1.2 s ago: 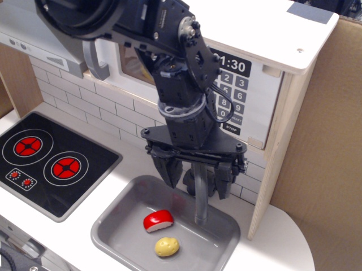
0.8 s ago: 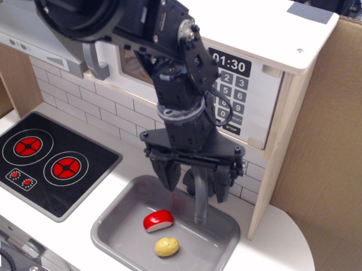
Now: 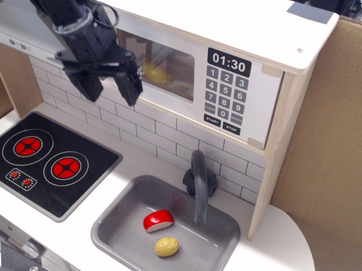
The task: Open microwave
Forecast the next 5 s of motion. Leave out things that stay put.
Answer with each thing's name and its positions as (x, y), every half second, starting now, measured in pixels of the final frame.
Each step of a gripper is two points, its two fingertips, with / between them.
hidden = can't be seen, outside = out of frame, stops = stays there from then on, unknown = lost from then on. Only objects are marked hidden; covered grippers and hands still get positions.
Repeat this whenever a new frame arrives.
white microwave door: (183, 77) (183, 77) (183, 77) (183, 77) (181, 78) (172, 83) (162, 90) (162, 90) (162, 90) (160, 92) (146, 118)
black robot gripper: (93, 102)/(132, 106) (84, 78)/(121, 82) (76, 70)/(110, 74) (69, 62)/(99, 66) (76, 67)/(91, 71) (62, 84)/(75, 89) (31, 101)/(45, 108) (5, 84)/(13, 91) (6, 63)/(28, 65) (39, 78)/(85, 92) (48, 123)/(88, 137)

